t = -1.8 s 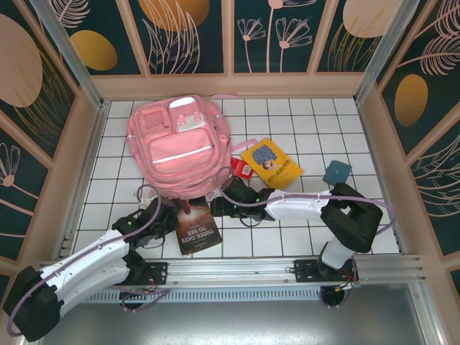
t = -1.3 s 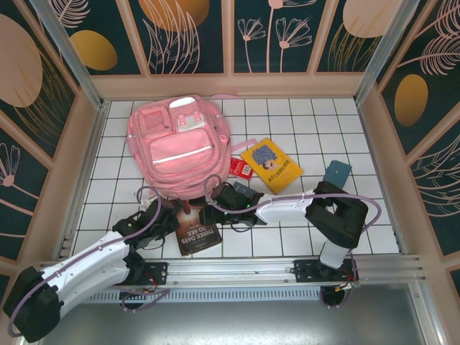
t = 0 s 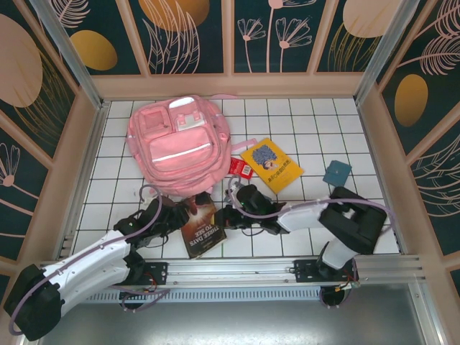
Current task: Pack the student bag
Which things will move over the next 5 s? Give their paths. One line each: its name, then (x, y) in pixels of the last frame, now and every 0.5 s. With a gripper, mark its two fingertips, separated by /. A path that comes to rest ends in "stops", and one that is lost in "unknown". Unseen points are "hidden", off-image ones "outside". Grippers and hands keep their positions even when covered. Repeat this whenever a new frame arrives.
brown Three Days to See book: (201, 225) (230, 196) (248, 181) (256, 180) (253, 181) (231, 184) (206, 167) (203, 164) (194, 158) (187, 149) hidden
robot's left gripper: (174, 221)/(185, 215) (174, 204)/(187, 198) (192, 170)/(203, 170) (200, 171)/(212, 174) (203, 165)/(204, 166) (196, 146)/(196, 146) (193, 145)/(194, 145) (193, 145)/(194, 145) (196, 147)/(196, 147) stops
robot's right gripper: (213, 220)/(214, 220) (243, 198)/(244, 198) (262, 183)/(263, 183) (268, 184)/(269, 185) (266, 186)/(266, 186) (244, 185)/(245, 186) (219, 165)/(220, 166) (215, 163)/(216, 163) (205, 159)/(206, 160) (202, 145)/(203, 146) (203, 134)/(203, 135)

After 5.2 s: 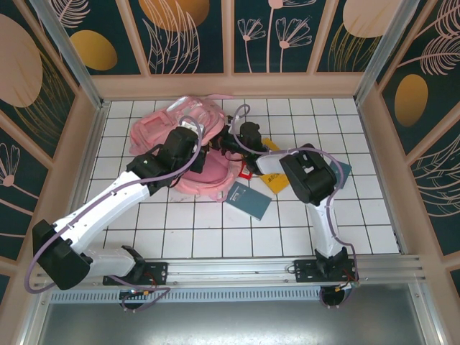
yellow picture book: (272, 165) (272, 165) (272, 165) (272, 165) (272, 165) (272, 165) (272, 165) (272, 165) (272, 164) (276, 160) (278, 156)
robot's left gripper: (198, 150)/(199, 150) (198, 151)/(199, 151) (198, 151)/(198, 151) (198, 151)/(199, 151) (196, 153)/(200, 154) (201, 147)/(214, 148) (244, 168)/(256, 167) (255, 180)/(264, 177) (258, 182)/(267, 177) (260, 179)/(269, 174) (269, 171)/(271, 170)
robot's right gripper: (201, 132)/(201, 133) (197, 132)/(198, 134) (202, 141)/(206, 146) (195, 145)/(196, 145) (197, 152)/(199, 154) (245, 151)/(250, 154) (285, 152)/(296, 159) (287, 151)/(298, 158) (288, 154)/(301, 163) (288, 166)/(298, 172) (286, 163)/(297, 170)

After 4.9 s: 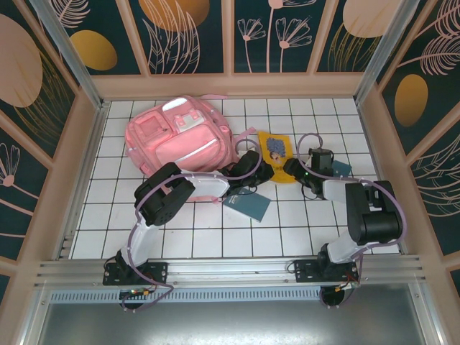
yellow picture book: (278, 157) (276, 153) (275, 148) (277, 144) (277, 141) (277, 140) (279, 140) (279, 141) (279, 143) (277, 148) (276, 150)
robot's left gripper: (269, 172)/(271, 171) (265, 169)/(267, 168) (264, 162)/(266, 161) (264, 158)/(266, 158) (264, 157)/(265, 156) (265, 155)/(266, 154) (263, 156)/(264, 156) (261, 158)/(263, 157) (254, 158)/(260, 157) (219, 158)/(229, 160) (211, 164)/(221, 167)
robot's right gripper: (286, 165)/(297, 172) (283, 157)/(293, 164) (281, 153)/(288, 161) (283, 151)/(285, 155) (284, 149)/(286, 156) (281, 150)/(283, 158) (282, 149)/(283, 154) (283, 152)/(283, 155) (283, 155)/(284, 157) (282, 158)/(283, 159) (281, 160)/(281, 161)

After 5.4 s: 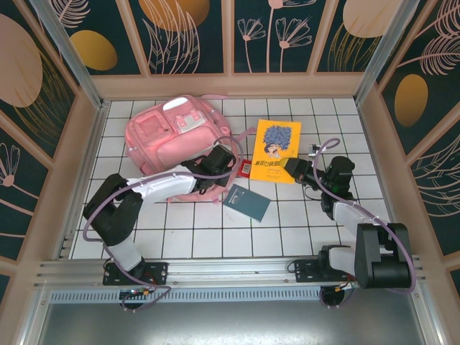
yellow picture book: (275, 152) (274, 152) (260, 160) (255, 163) (263, 161) (265, 162) (237, 165) hidden hidden hidden hidden
robot's left gripper: (213, 168)/(224, 172) (214, 161)/(214, 161) (208, 129)/(209, 129) (211, 151)/(216, 153) (215, 171)/(223, 175) (216, 166)/(216, 166) (208, 140)/(208, 140) (209, 140)/(209, 140) (211, 141)/(212, 142) (208, 139)/(208, 139) (207, 141)/(208, 142)
robot's right gripper: (280, 161)/(281, 162) (279, 162)/(280, 163) (251, 178)/(252, 179) (271, 167)/(272, 168) (274, 169)/(275, 170) (272, 170)/(272, 171) (246, 175)/(246, 176) (214, 158)/(215, 160) (190, 145)/(192, 147) (194, 149)/(203, 157) (216, 160)/(226, 168)

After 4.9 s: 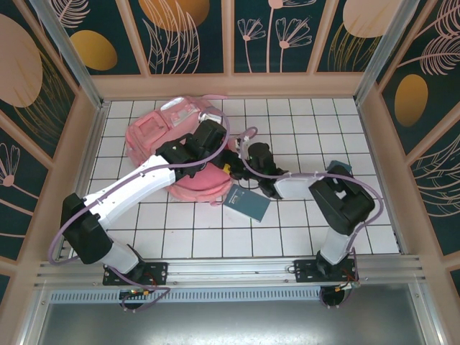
red packet with barcode: hidden (236, 166) (236, 166) (236, 166) (231, 162) (232, 162) (235, 160) (245, 155) (255, 151) (238, 158) (209, 170)
robot's right gripper: (209, 157)/(219, 164) (246, 166)/(257, 173) (259, 176)/(265, 181) (249, 170)/(254, 175) (244, 165)/(247, 170) (241, 164)/(248, 171) (239, 163)/(242, 166) (252, 168)/(252, 168) (277, 155)/(277, 156) (253, 166)/(253, 166) (222, 165)/(222, 165)

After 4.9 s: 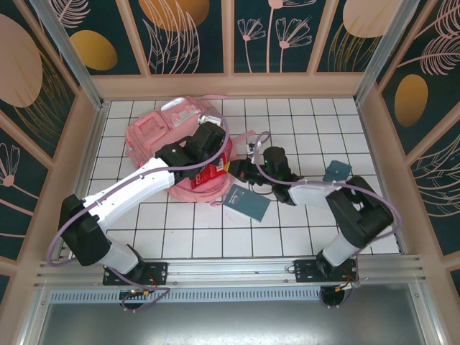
pink backpack: (183, 147) (183, 147) (183, 147) (183, 147) (183, 148) (181, 151) (178, 153) stops
red packet with barcode: (209, 170) (207, 170) (206, 170) (206, 170) (207, 171) (203, 174) (196, 178) (193, 181) hidden hidden hidden
robot's left gripper: (208, 142)/(209, 143) (208, 142)/(209, 143) (208, 143)/(209, 143) (209, 143)/(209, 143) (209, 143)/(209, 143) (208, 141)/(209, 142) (185, 135)/(186, 135) (189, 146)/(190, 147) (199, 154)/(213, 156) (222, 187)/(232, 188) (224, 197)/(234, 198)
robot's right gripper: (225, 167)/(225, 167) (220, 162)/(229, 167) (238, 154)/(251, 160) (234, 172)/(247, 176) (228, 176)/(244, 177) (252, 171)/(267, 174) (250, 175)/(265, 178) (270, 181)/(285, 186) (280, 193)/(293, 200) (266, 204)/(277, 211) (259, 207)/(270, 214)

